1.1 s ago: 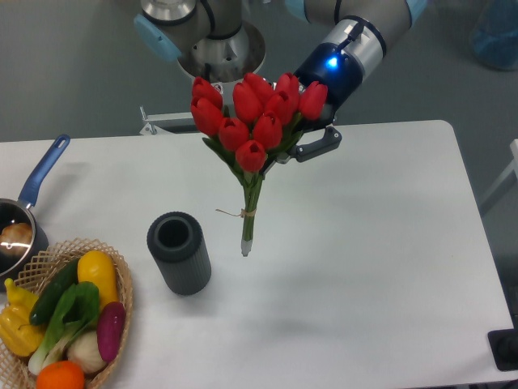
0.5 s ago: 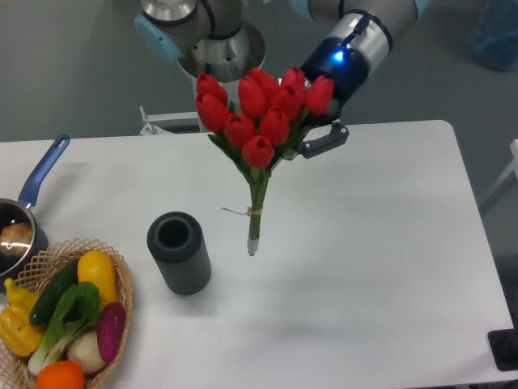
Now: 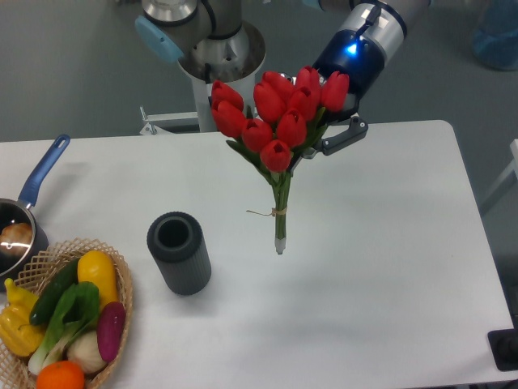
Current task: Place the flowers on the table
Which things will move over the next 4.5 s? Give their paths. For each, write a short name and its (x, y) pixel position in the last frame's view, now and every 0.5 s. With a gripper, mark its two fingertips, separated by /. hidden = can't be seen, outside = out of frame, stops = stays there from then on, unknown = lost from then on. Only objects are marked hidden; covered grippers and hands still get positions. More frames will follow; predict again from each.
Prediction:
red tulip bouquet: (278, 140) (291, 148) (285, 177) (283, 202) (294, 204) (297, 212) (300, 222) (300, 233) (301, 240) (301, 240)
gripper: (290, 169)/(269, 155) (307, 178)/(287, 168) (307, 195)/(286, 185) (304, 211)/(288, 201) (310, 207)/(299, 195) (309, 216)/(300, 202) (314, 224)/(305, 210) (310, 235)/(302, 218) (313, 240)/(303, 223) (333, 250)/(310, 215)

